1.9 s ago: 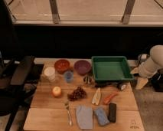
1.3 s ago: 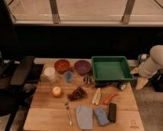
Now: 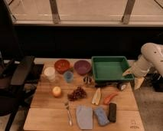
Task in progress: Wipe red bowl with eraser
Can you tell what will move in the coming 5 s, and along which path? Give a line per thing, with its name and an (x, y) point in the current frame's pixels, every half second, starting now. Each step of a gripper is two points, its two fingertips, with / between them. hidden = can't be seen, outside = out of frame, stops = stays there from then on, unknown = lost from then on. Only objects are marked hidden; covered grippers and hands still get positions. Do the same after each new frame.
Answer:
robot's right gripper: (134, 89)/(123, 77) (134, 95)/(120, 84) (134, 97)/(119, 86) (134, 98)/(118, 88) (131, 109)/(113, 104) (123, 118)/(106, 116) (122, 113)/(105, 111) (121, 109)/(105, 107) (121, 110)/(105, 107) (118, 112)/(109, 110) (115, 111)/(114, 110)

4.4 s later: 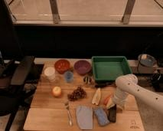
black rectangular eraser: (112, 113) (115, 114) (115, 111) (115, 100) (111, 88) (110, 88) (104, 80) (89, 70) (78, 66) (77, 66) (74, 63)
robot's right gripper: (119, 112)/(108, 110) (115, 111)/(114, 110) (115, 109)/(114, 108) (115, 97)/(114, 97) (111, 85)/(110, 84) (111, 85)/(109, 84) (105, 77)/(104, 77) (90, 68)/(89, 68) (79, 65)/(78, 64) (79, 65)/(78, 65) (75, 62)/(74, 62)

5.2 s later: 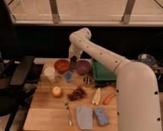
black rectangular eraser: (73, 62) (66, 58) (60, 57) (60, 59) (60, 62) (64, 63) (65, 63) (63, 64) (59, 65) (62, 64) (62, 64)
robot's right gripper: (74, 60)/(73, 60) (67, 55)/(66, 55) (62, 54)/(61, 54) (62, 55)/(61, 55) (61, 57)/(61, 57) (65, 61)/(64, 60) (67, 60)/(66, 60) (62, 59)/(61, 59) (60, 61)/(59, 61) (64, 62)/(63, 62) (64, 60)/(63, 60)

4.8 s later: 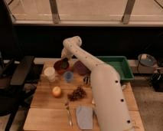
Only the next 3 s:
black rectangular eraser: (65, 63) (59, 64) (59, 65) (65, 65) (62, 63) (60, 64) (65, 64)
robot's right gripper: (65, 60)/(64, 60) (60, 60)/(59, 60) (60, 63)/(60, 63) (66, 62)/(65, 62) (62, 59)/(62, 59) (61, 61)/(60, 61) (67, 61)/(66, 61)

